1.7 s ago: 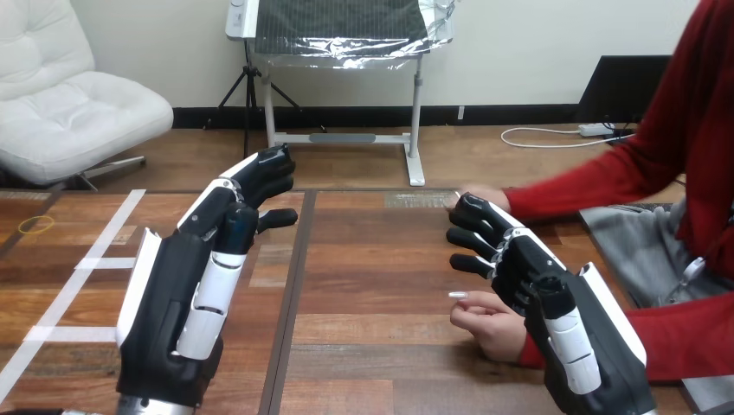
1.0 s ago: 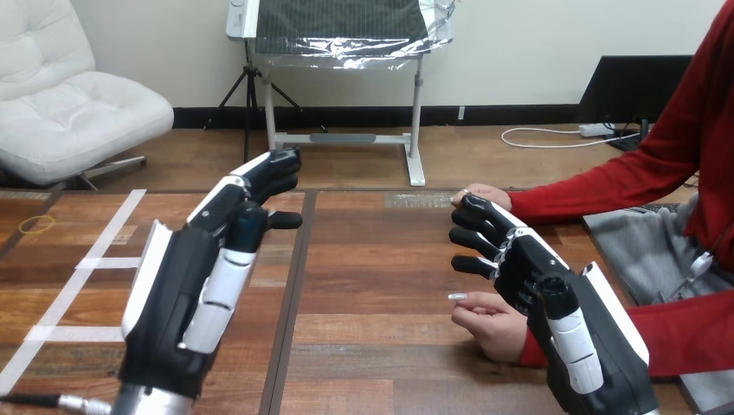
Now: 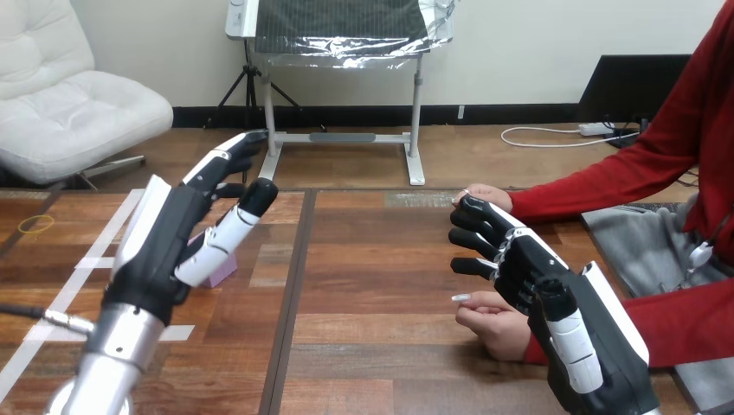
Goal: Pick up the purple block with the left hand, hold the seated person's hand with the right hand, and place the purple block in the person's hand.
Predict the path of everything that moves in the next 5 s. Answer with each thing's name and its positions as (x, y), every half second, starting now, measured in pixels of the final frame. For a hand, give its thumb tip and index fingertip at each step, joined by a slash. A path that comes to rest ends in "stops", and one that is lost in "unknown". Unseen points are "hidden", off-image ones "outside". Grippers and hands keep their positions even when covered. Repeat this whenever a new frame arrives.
left robot hand: (268, 183)/(265, 135) (271, 188)/(255, 142) (273, 199)/(248, 154) (274, 218)/(246, 173) (274, 236)/(243, 193) (266, 238)/(235, 194) (259, 237)/(227, 194) (258, 241)/(225, 197) (253, 253)/(221, 212) (244, 260)/(210, 225) (241, 263)/(204, 232)
right robot hand: (549, 284)/(463, 201) (554, 284)/(466, 200) (559, 284)/(469, 199) stops

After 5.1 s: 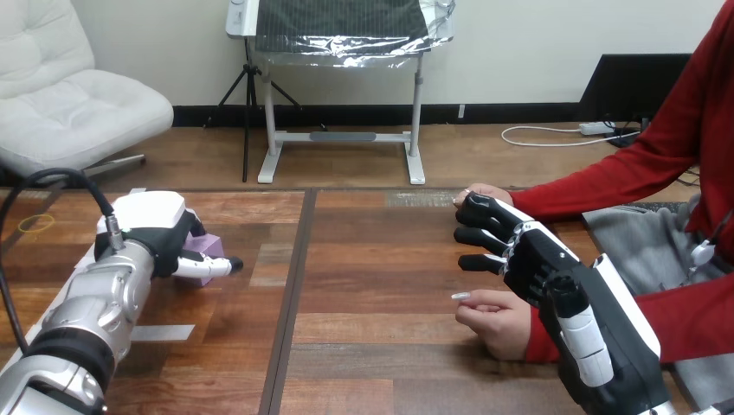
left robot hand: (242, 264)/(204, 234) (243, 260)/(204, 240) (243, 256)/(203, 243) (245, 250)/(205, 238) (252, 230)/(212, 221) (257, 205)/(218, 198) (258, 184)/(221, 177) (261, 180)/(226, 162) (266, 203)/(232, 162) (264, 236)/(228, 185) (262, 269)/(224, 209)

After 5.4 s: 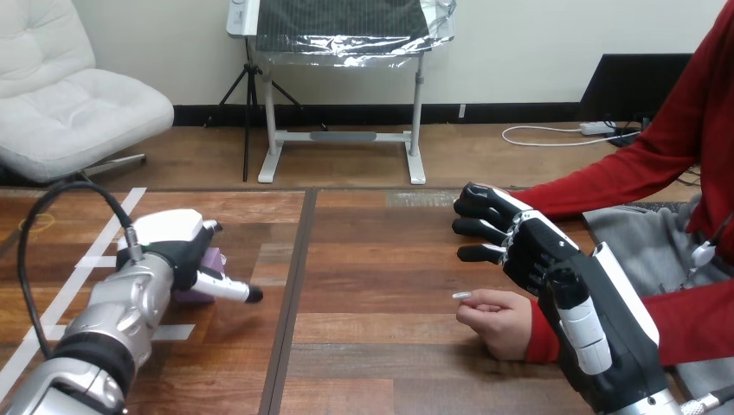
purple block: (197, 274) (198, 274) (198, 275) (197, 279) (198, 285) (196, 286) (190, 283) (189, 283) (211, 257) (232, 230) (246, 227)
left robot hand: (260, 296)/(220, 228) (256, 310)/(226, 244) (248, 318)/(228, 249) (228, 316)/(224, 255) (219, 313)/(220, 262) (217, 311)/(215, 264) (214, 308)/(211, 265) (221, 304)/(214, 264) (245, 277)/(234, 236) (268, 251)/(253, 207) (285, 247)/(268, 203)
right robot hand: (561, 273)/(467, 189) (562, 274)/(468, 188) (564, 276)/(468, 187) (567, 276)/(468, 186) (568, 276)/(468, 186) (569, 277)/(468, 186) (569, 277)/(468, 187) (564, 280)/(466, 189) (535, 273)/(471, 188) (506, 266)/(477, 186) (490, 285)/(485, 197)

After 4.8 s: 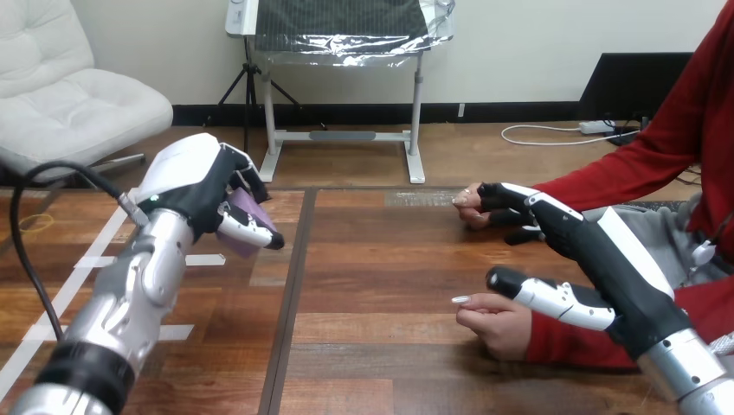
purple block: (242, 222) (252, 233) (249, 238) (247, 221) (248, 207) (248, 202) stops
left robot hand: (281, 243)/(265, 199) (291, 252)/(273, 207) (289, 256)/(268, 212) (290, 239)/(265, 194) (292, 224)/(267, 179) (292, 219)/(266, 174) stops
right robot hand: (490, 277)/(479, 190) (491, 296)/(493, 206) (510, 304)/(516, 217) (526, 306)/(530, 218) (536, 313)/(532, 223) (546, 328)/(537, 239) (555, 343)/(544, 258) (574, 357)/(555, 276) (578, 366)/(559, 285) (574, 362)/(553, 281) (570, 357)/(554, 279)

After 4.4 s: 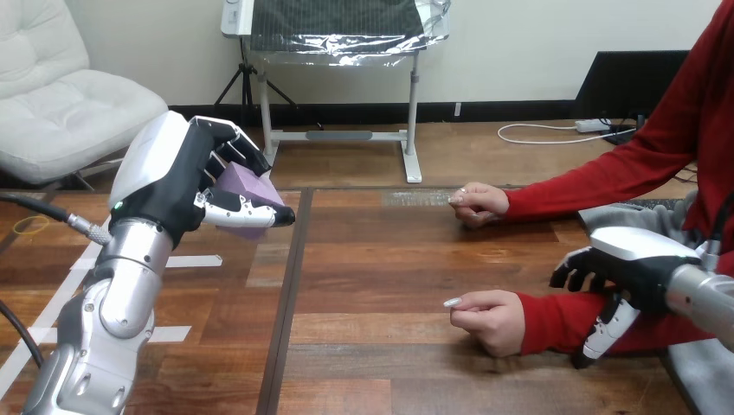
purple block: (248, 201) (248, 201) (249, 201) (249, 200) (250, 200) (253, 198) (261, 195) (273, 200) (283, 207) (299, 211) (318, 207)
left robot hand: (294, 216)/(266, 171) (294, 216)/(266, 171) (294, 216)/(267, 171) (295, 215)/(267, 171) (296, 214)/(268, 170) (299, 211)/(269, 168) (308, 207)/(274, 165) (318, 209)/(284, 169) (328, 215)/(292, 176) (345, 215)/(308, 179) (363, 210)/(325, 175)
right robot hand: (575, 363)/(553, 282) (571, 358)/(554, 279) (567, 353)/(554, 276) (563, 348)/(555, 274) (559, 348)/(554, 272) (553, 344)/(551, 268) (542, 331)/(545, 257) (525, 308)/(533, 236) (511, 287)/(522, 214) (501, 279)/(511, 203) (495, 274)/(504, 197)
human hand (nearer the camera) on the left: (446, 303)/(453, 320) (443, 305)/(451, 321) (440, 308)/(448, 322) (437, 309)/(446, 323) (435, 305)/(444, 319) (431, 302)/(440, 316) (420, 296)/(430, 310) (405, 260)/(411, 284) (391, 209)/(381, 258) (380, 189)/(358, 253) (373, 179)/(349, 252)

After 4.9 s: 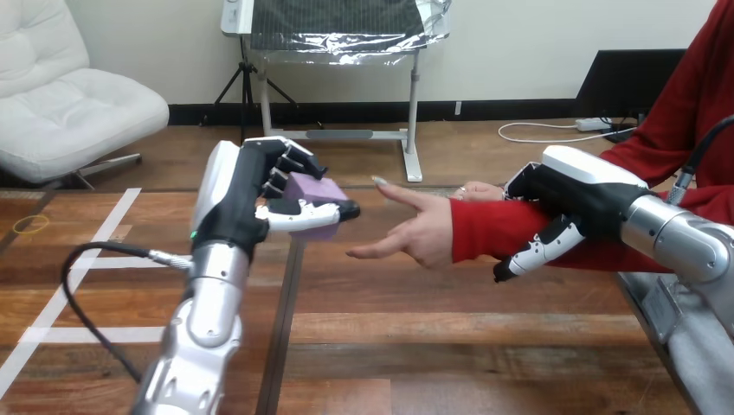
purple block: (313, 206) (336, 208) (358, 209) (377, 211) (384, 217) (391, 222) (394, 224) (391, 222) (388, 228) (396, 243) (416, 267)
left robot hand: (359, 210)/(321, 175) (379, 209)/(343, 175) (400, 208)/(365, 175) (418, 209)/(384, 175) (425, 214)/(393, 181) (432, 219)/(403, 187) (439, 208)/(412, 178) (432, 170)/(411, 149) (392, 150)/(388, 138) (361, 151)/(369, 142) (353, 165)/(363, 158)
right robot hand: (495, 274)/(505, 197) (491, 273)/(502, 196) (486, 272)/(499, 196) (483, 273)/(497, 196) (486, 277)/(500, 201) (489, 281)/(503, 207) (488, 282)/(503, 209) (480, 279)/(498, 207) (474, 275)/(483, 211) (471, 260)/(471, 207) (475, 228)/(471, 187)
human hand (nearer the camera) on the left: (374, 179)/(347, 252) (372, 180)/(356, 251) (370, 182)/(364, 250) (369, 185)/(372, 250) (373, 190)/(378, 256) (377, 196)/(385, 261) (381, 197)/(387, 263) (384, 192)/(385, 258) (384, 198)/(385, 264) (392, 215)/(392, 281) (410, 238)/(409, 303)

